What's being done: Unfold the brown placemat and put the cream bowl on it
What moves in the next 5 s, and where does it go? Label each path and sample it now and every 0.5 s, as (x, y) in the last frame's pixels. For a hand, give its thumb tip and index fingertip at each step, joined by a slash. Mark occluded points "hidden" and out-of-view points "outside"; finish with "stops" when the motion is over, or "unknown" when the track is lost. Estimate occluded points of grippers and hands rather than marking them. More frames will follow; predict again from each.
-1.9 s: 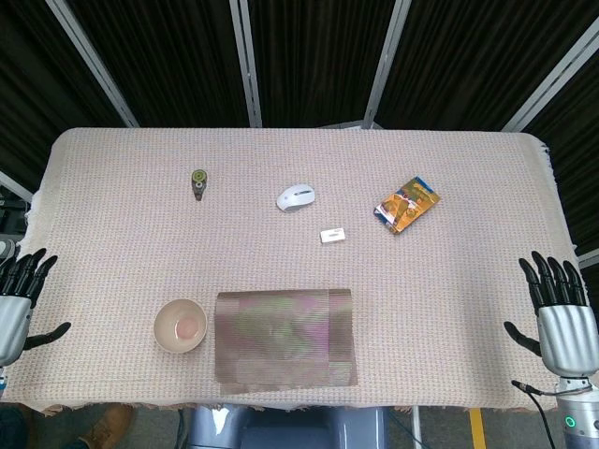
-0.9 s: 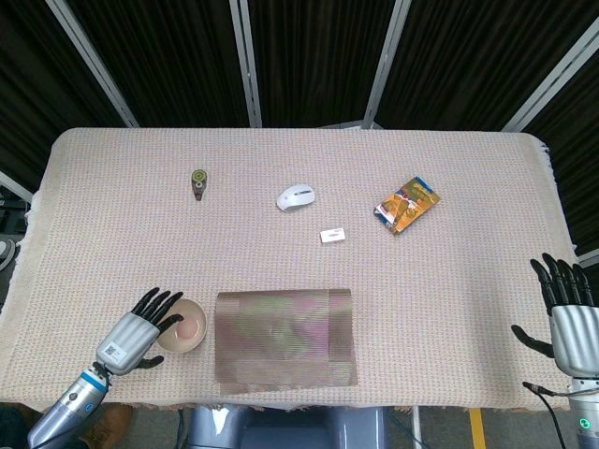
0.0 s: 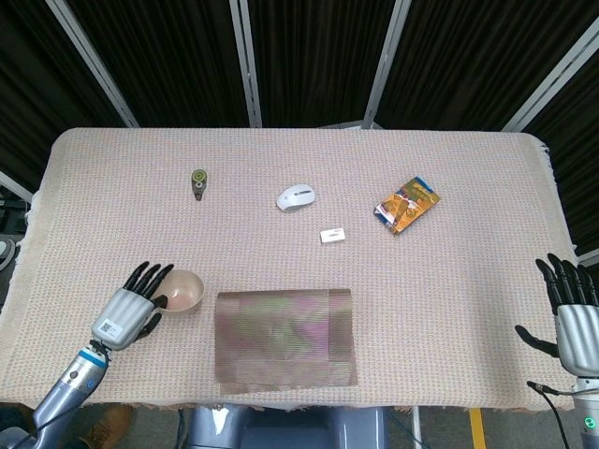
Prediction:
cream bowl: (179, 292) (134, 230) (129, 249) (127, 256) stops
left robot hand: (160, 314)/(165, 306) (122, 252)/(124, 240) (142, 277)/(147, 235) (182, 334)/(198, 293) (205, 373)/(227, 346) (211, 382)/(231, 362) (215, 383)/(232, 366) (217, 379)/(231, 365) (218, 377)/(231, 366) (223, 375)/(233, 369) (226, 372)/(230, 370)

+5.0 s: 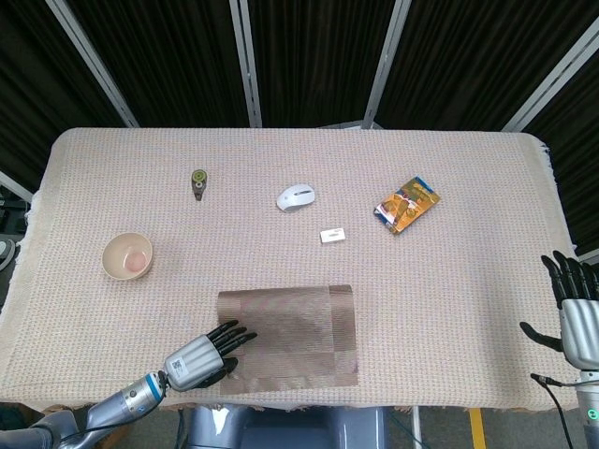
brown placemat: (287, 339) (288, 337) (286, 321) (283, 302) (281, 295) stops
left robot hand: (226, 372)/(230, 370) (248, 322)/(251, 319) (233, 250)/(235, 246) (203, 226)/(197, 187) (144, 258)/(129, 192) (91, 294)/(68, 225) (89, 297)/(66, 228) (96, 298)/(76, 229) stops
right robot hand: (520, 324)/(542, 256) (523, 321)/(546, 253) (526, 317)/(550, 251) (520, 319)/(540, 253) (467, 338)/(460, 277) (404, 361)/(370, 320) (377, 378)/(338, 350) (366, 380)/(328, 353) (358, 377)/(319, 352) (353, 375)/(315, 352) (348, 374)/(310, 349)

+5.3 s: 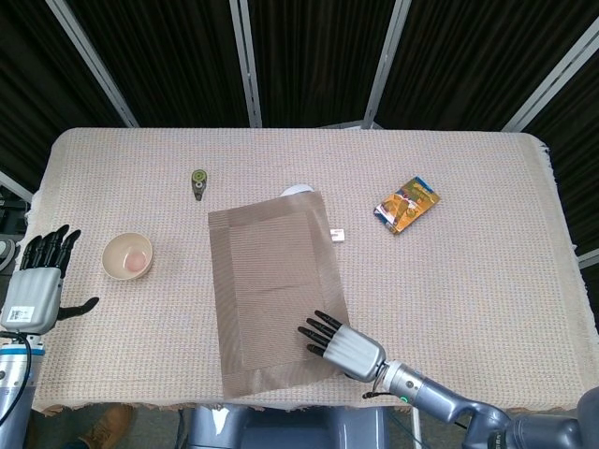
brown placemat: (281, 295) (281, 298) (287, 310) (312, 304) (331, 287) (339, 281) (344, 281) stops
left robot hand: (98, 299)/(81, 230) (98, 299)/(81, 230) (98, 299)/(81, 231) (101, 300)/(84, 233) (101, 301)/(85, 234) (110, 301)/(100, 233) (147, 297)/(151, 240) (204, 293)/(227, 257) (236, 297)/(260, 269) (240, 302)/(262, 278) (241, 303)/(262, 282)
right robot hand: (345, 373)/(307, 347) (335, 364)/(311, 347) (337, 367)/(324, 357) (369, 340)/(359, 332) (391, 301)/(379, 291) (423, 281)/(400, 256) (460, 286)/(439, 238) (469, 311)/(470, 248) (471, 320)/(477, 256) (475, 318)/(483, 254) (475, 317)/(484, 253)

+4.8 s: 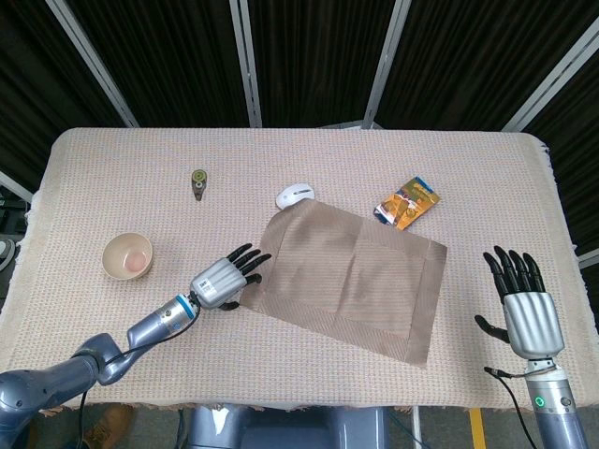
brown placemat: (344, 281) (345, 281) (347, 281) (347, 283) (343, 291) (318, 311) (302, 319) (294, 324) (286, 330) stops
left robot hand: (239, 304)/(259, 282) (244, 302)/(266, 283) (253, 300)/(271, 285) (259, 301)/(265, 296) (256, 322)/(261, 314) (233, 354)/(238, 349) (218, 368)/(221, 362) (205, 370)/(210, 363) (194, 384)/(204, 370) (193, 386)/(222, 334) (151, 294)/(158, 227)

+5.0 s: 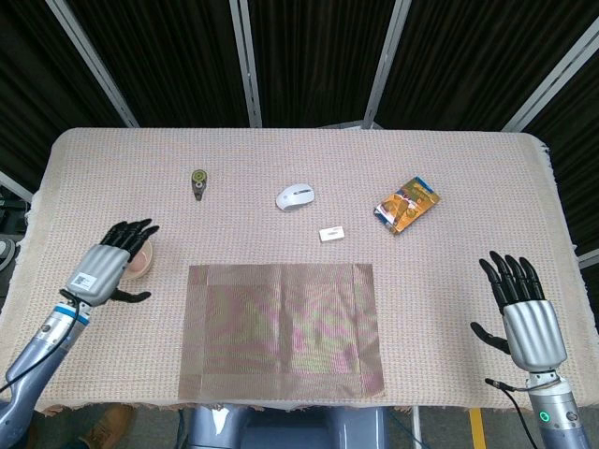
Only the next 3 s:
cream bowl: (127, 256) (127, 256) (128, 255) (141, 254) (199, 276) (261, 314) (268, 321)
left robot hand: (151, 294)/(158, 227) (114, 286)/(119, 246) (121, 287)/(123, 267) (135, 280)/(134, 275) (187, 302)/(187, 297) (239, 340)/(251, 323) (241, 351)/(268, 317)
right robot hand: (471, 325)/(479, 260) (469, 325)/(476, 260) (471, 323)/(479, 259) (471, 323)/(479, 259) (473, 323)/(483, 259) (478, 323)/(490, 258) (480, 322)/(493, 257)

